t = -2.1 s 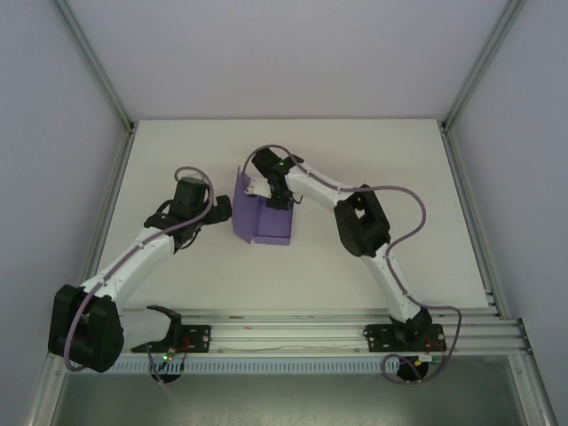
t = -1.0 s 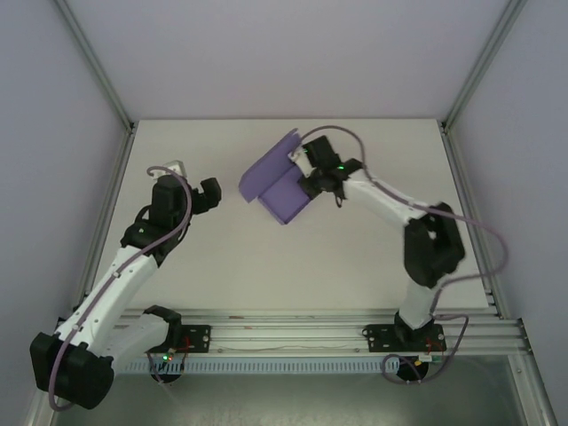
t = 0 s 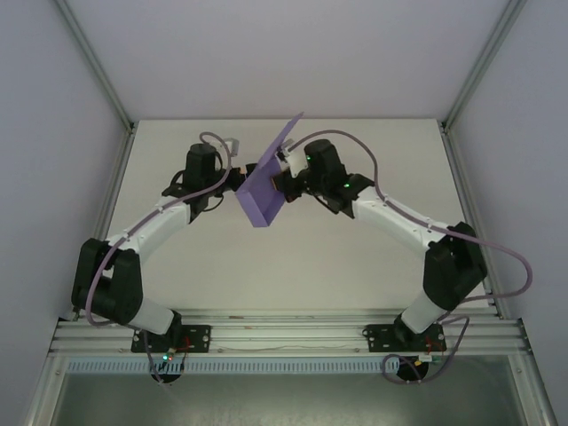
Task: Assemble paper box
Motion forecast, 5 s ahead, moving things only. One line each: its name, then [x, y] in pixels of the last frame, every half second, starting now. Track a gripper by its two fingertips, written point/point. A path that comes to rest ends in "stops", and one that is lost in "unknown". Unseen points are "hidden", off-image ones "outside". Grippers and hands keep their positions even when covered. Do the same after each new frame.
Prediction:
purple paper box: [266, 179] [281, 171] [294, 184] [297, 196] [295, 199] [293, 202] [292, 201] [292, 200] [289, 182] [296, 183] [298, 198]
robot's left gripper: [246, 168]/[270, 171] [244, 174]/[270, 177] [193, 181]/[225, 176] [191, 188]/[223, 183] [209, 185]/[239, 186] [246, 166]/[268, 182] [268, 180]/[274, 189] [268, 182]/[268, 182] [269, 160]/[269, 161] [270, 166]/[271, 166] [268, 179]/[276, 184]
robot's right gripper: [270, 178]/[270, 178] [284, 168]/[285, 167] [321, 197]/[322, 197] [311, 226]/[315, 225] [303, 211]/[326, 207] [311, 182]/[330, 161] [313, 186]/[318, 176] [316, 182]/[316, 182] [312, 168]/[312, 168] [310, 164]/[313, 164] [319, 186]/[322, 184]

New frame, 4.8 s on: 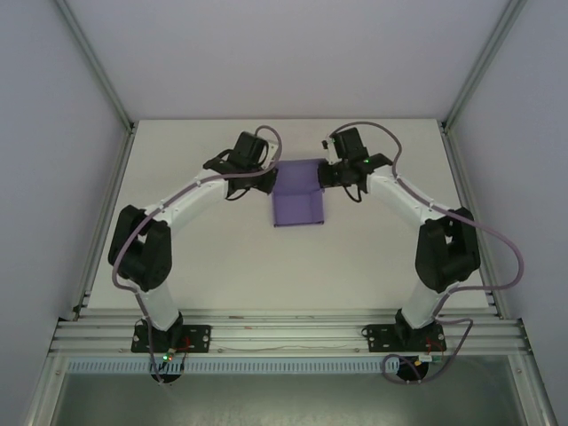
purple paper box: [298, 193] [298, 208] [298, 205] [302, 200] [302, 196] [305, 196] [300, 203] [292, 201] [300, 202] [306, 201] [304, 196]
robot's left gripper: [272, 174]/[274, 175] [261, 178]/[281, 191] [216, 193]/[247, 197] [203, 199]/[234, 197] [203, 198]/[234, 196] [204, 198]/[235, 195] [205, 196]/[236, 194] [213, 195]/[243, 196] [223, 190]/[252, 194] stops
robot's right gripper: [316, 174]/[318, 173] [315, 189]/[334, 178] [320, 218]/[343, 217] [311, 225]/[321, 226] [319, 225]/[320, 225] [322, 222]/[323, 222] [319, 226]/[320, 226] [312, 219]/[330, 218] [306, 219]/[327, 217] [319, 214]/[335, 211] [322, 215]/[323, 214]

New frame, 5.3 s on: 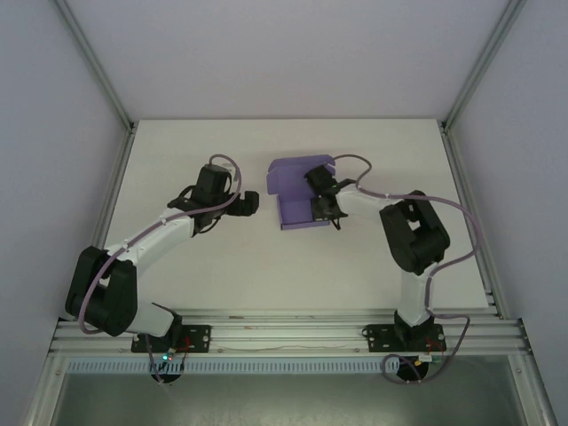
purple paper box: [303, 191] [306, 191] [303, 197] [287, 205] [290, 206] [291, 205] [290, 196] [285, 189] [286, 192] [290, 198] [293, 204]
robot's left gripper: [226, 192]/[255, 197] [226, 192]/[256, 197] [227, 188]/[257, 194] [226, 188]/[256, 195] [227, 189]/[257, 197] [220, 197]/[250, 203] [197, 199]/[228, 199] [245, 188]/[267, 196] [249, 175]/[270, 189] [227, 174]/[256, 182] [175, 192]/[208, 186]
robot's right gripper: [321, 212]/[321, 212] [327, 215]/[328, 215] [319, 229]/[325, 227] [302, 221]/[319, 218] [301, 221]/[320, 218] [303, 218]/[314, 215] [306, 217]/[307, 217] [279, 190]/[280, 190] [272, 184]/[273, 184] [291, 176]/[291, 176] [312, 207]/[312, 206]

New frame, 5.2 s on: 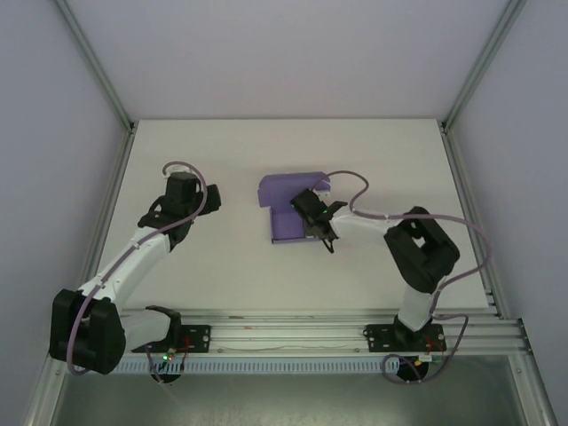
purple paper box: [295, 206] [293, 207] [291, 206] [289, 203] [288, 198] [288, 194] [288, 192] [288, 191] [286, 194] [283, 203] [277, 210]
robot's left gripper: [179, 194]/[212, 189] [195, 191]/[226, 191] [212, 188]/[241, 195] [242, 174]/[263, 190] [257, 183]/[262, 188] [260, 179]/[261, 179] [270, 166]/[270, 166] [269, 172]/[269, 172] [268, 187]/[274, 187] [244, 193]/[274, 194] [245, 192]/[268, 187]
robot's right gripper: [314, 224]/[315, 224] [307, 227]/[320, 224] [298, 211]/[319, 207] [302, 179]/[321, 157] [306, 186]/[311, 178] [309, 179]/[309, 179] [306, 169]/[307, 169] [304, 175]/[304, 175] [305, 186]/[306, 186] [299, 193]/[300, 193] [294, 204]/[297, 203]

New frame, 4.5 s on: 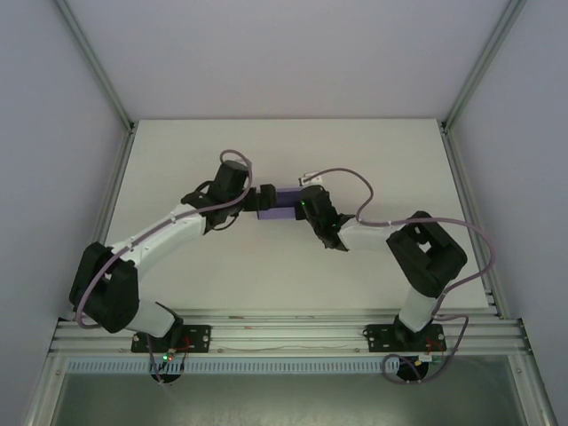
purple paper box: [282, 203] [277, 210] [277, 215] [280, 220] [282, 220] [276, 219] [272, 217] [278, 211] [286, 207] [292, 204] [293, 203]
robot's left gripper: [242, 191]/[272, 192] [247, 194]/[268, 189] [251, 207]/[267, 202] [260, 205]/[268, 203] [261, 203]/[264, 202] [257, 201]/[259, 200] [254, 201]/[256, 201] [252, 203]/[259, 200] [257, 182]/[277, 207] [270, 195]/[280, 228] [272, 197]/[279, 220]
robot's right gripper: [299, 194]/[299, 194] [294, 208]/[298, 206] [292, 230]/[309, 218] [306, 223]/[334, 214] [290, 209]/[311, 213] [284, 208]/[299, 215] [287, 210]/[303, 216] [279, 202]/[285, 207] [297, 180]/[304, 189] [299, 193]/[305, 204] [298, 190]/[303, 202]

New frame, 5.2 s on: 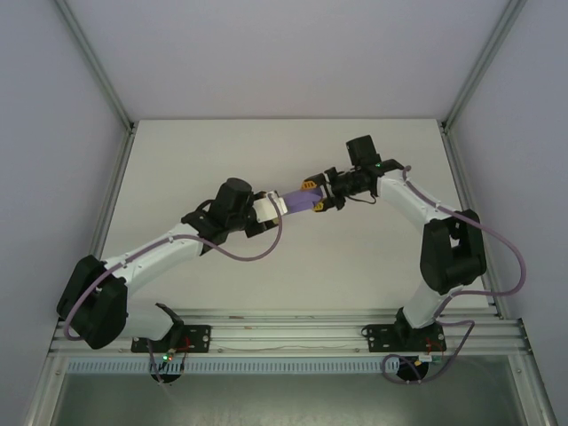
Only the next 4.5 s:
purple paper box: [294, 202] [295, 201] [289, 221] [289, 224] [290, 225] [290, 223] [292, 224] [293, 226] [291, 227] [288, 226]
robot's left gripper: [273, 200]/[278, 215] [273, 203]/[277, 217] [269, 225]/[273, 238] [272, 227]/[276, 239] [274, 225]/[278, 238] [272, 224]/[277, 236] [280, 219]/[284, 231] [279, 221]/[283, 234] [279, 221]/[283, 234] [270, 207]/[285, 234]
robot's right gripper: [299, 190]/[304, 202] [307, 177]/[324, 200] [330, 184]/[351, 168] [310, 217]/[317, 199] [309, 208]/[311, 202] [307, 206]/[307, 206] [313, 201]/[313, 201] [314, 208]/[314, 208] [314, 210]/[314, 209] [308, 209]/[308, 209]

